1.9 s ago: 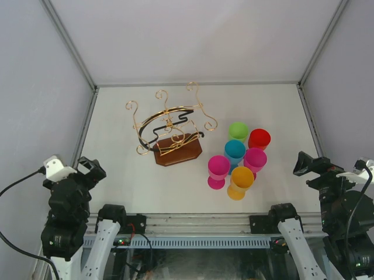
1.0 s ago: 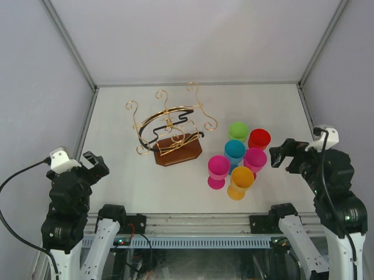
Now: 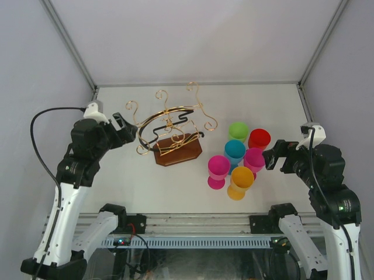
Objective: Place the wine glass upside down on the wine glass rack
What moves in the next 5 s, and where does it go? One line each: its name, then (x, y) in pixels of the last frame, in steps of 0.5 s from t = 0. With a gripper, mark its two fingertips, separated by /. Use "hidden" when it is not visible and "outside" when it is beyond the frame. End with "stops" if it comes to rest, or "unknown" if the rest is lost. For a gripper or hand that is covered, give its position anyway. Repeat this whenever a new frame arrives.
gold wire rack with wooden base: (174, 132) (176, 131) (181, 129) (183, 128) stops
robot's left gripper: (119, 133)/(136, 128) (134, 127)/(148, 124) (144, 119)/(156, 117) (140, 106)/(157, 103) (115, 125)/(136, 121) (102, 146)/(124, 141) (93, 150)/(116, 143) (95, 152)/(118, 145) stops
robot's right gripper: (263, 152)/(287, 151) (263, 152)/(287, 151) (263, 152)/(287, 152) (264, 152)/(287, 152) (262, 150)/(286, 153) (256, 158)/(280, 161) (234, 173)/(259, 170) (234, 180)/(259, 180) (231, 179)/(256, 180) (231, 177)/(254, 178) (230, 177)/(253, 178)

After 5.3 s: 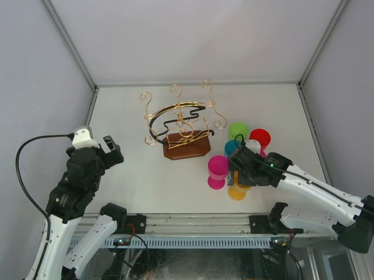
yellow plastic wine glass: (241, 183) (245, 184) (252, 185) (259, 160) (234, 132) (206, 106) (195, 114) (190, 122) (186, 126) (183, 128) (175, 135)
robot's left gripper: (95, 153)/(118, 146) (95, 153)/(118, 146) (93, 155)/(116, 148) (90, 155)/(113, 149) (91, 149)/(114, 144) (101, 135)/(124, 134) (132, 121)/(153, 128) (144, 117)/(161, 125) (150, 118)/(159, 122) (157, 120)/(157, 120) (140, 124)/(140, 124)
robot's right gripper: (231, 181)/(253, 181) (235, 184)/(253, 183) (245, 183)/(264, 181) (256, 160)/(274, 157) (224, 128)/(240, 123) (205, 107)/(220, 105) (193, 115)/(208, 114) (191, 125)/(205, 122) (186, 130)/(199, 127) (184, 133)/(197, 129) (196, 131)/(212, 124)

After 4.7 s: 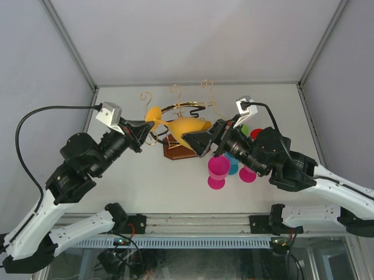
yellow plastic wine glass: (181, 128) (170, 140) (162, 155) (167, 168) (176, 186) (180, 198) (178, 197) (175, 195) (173, 194) (166, 181) (160, 170)
robot's left gripper: (154, 121)/(154, 121) (136, 128)/(136, 128) (131, 140)/(131, 140) (142, 147)/(142, 147) (158, 160)/(158, 160) (169, 170)/(169, 170) (170, 171)/(170, 172) (160, 149)/(168, 168) (143, 146)/(158, 162) stops
robot's right gripper: (184, 135)/(199, 130) (201, 132)/(217, 123) (197, 136)/(215, 118) (190, 143)/(198, 120) (184, 163)/(183, 146) (177, 175)/(175, 163) (175, 171)/(174, 170) (180, 166)/(180, 165) (182, 168)/(182, 168) (179, 153)/(179, 152) (175, 146)/(176, 145)

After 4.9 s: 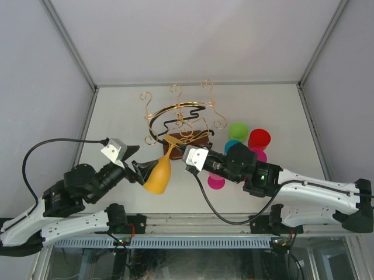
yellow plastic wine glass: (161, 170) (158, 168) (156, 168) (155, 173) (155, 173) (155, 172) (154, 172) (153, 175) (154, 175) (156, 173) (160, 169)
robot's left gripper: (141, 147)/(158, 160) (153, 148)/(168, 161) (162, 150)/(172, 159) (168, 154)/(168, 154) (168, 154)/(168, 154) (167, 154)/(167, 154) (166, 154)/(166, 154) (164, 158)/(164, 158) (165, 157)/(165, 157) (164, 156)/(164, 156) (165, 151)/(165, 151)
robot's right gripper: (176, 145)/(176, 144) (172, 146)/(173, 145) (171, 147)/(171, 146) (169, 152)/(169, 151) (169, 151)/(169, 150) (169, 151)/(169, 150) (171, 158)/(176, 144) (180, 169)/(188, 144) (199, 143)/(209, 124) (206, 147)/(217, 129) (210, 150)/(221, 133)

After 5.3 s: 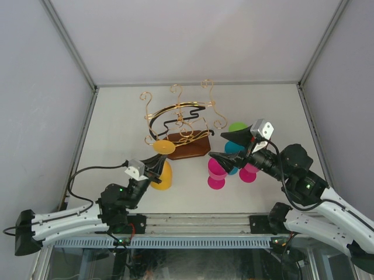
yellow plastic wine glass: (162, 167) (162, 171) (153, 166) (138, 155) (136, 147) (139, 145) (144, 147) (148, 148) (153, 150) (157, 153) (160, 158)
robot's left gripper: (166, 152)/(166, 152) (167, 160)/(167, 160) (155, 155)/(155, 155) (138, 143)/(138, 143) (133, 134)/(133, 134) (138, 132)/(138, 132) (148, 137)/(148, 137) (153, 139)/(153, 139) (159, 142)/(159, 142) (162, 146)/(162, 146) (166, 151)/(166, 151)
robot's right gripper: (209, 151)/(221, 134) (208, 154)/(220, 137) (210, 155)/(221, 139) (210, 155)/(221, 139) (208, 158)/(218, 142) stops

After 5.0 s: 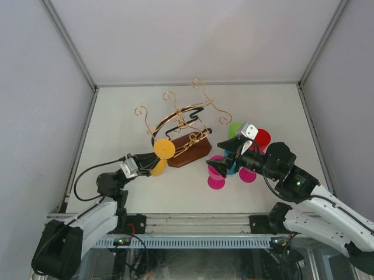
yellow plastic wine glass: (160, 158) (161, 159) (161, 160) (160, 162) (161, 163) (164, 165) (163, 164) (157, 164) (157, 161) (162, 163) (162, 163)
robot's left gripper: (166, 151)/(166, 152) (166, 152)/(167, 154) (166, 153)/(167, 154) (164, 154)/(165, 155) (164, 154)/(165, 156) (168, 157)/(169, 159) (167, 159)/(168, 160) (160, 158)/(160, 159) (159, 153)/(160, 154) (155, 150)/(160, 156) (153, 150)/(159, 157)
robot's right gripper: (207, 159)/(217, 144) (207, 160)/(217, 144) (207, 160)/(217, 144) (207, 160)/(217, 144) (206, 160)/(217, 144) (206, 160)/(217, 144) (206, 160)/(217, 144) (206, 160)/(217, 144) (206, 160)/(217, 144) (207, 158)/(217, 142) (201, 132)/(214, 122)

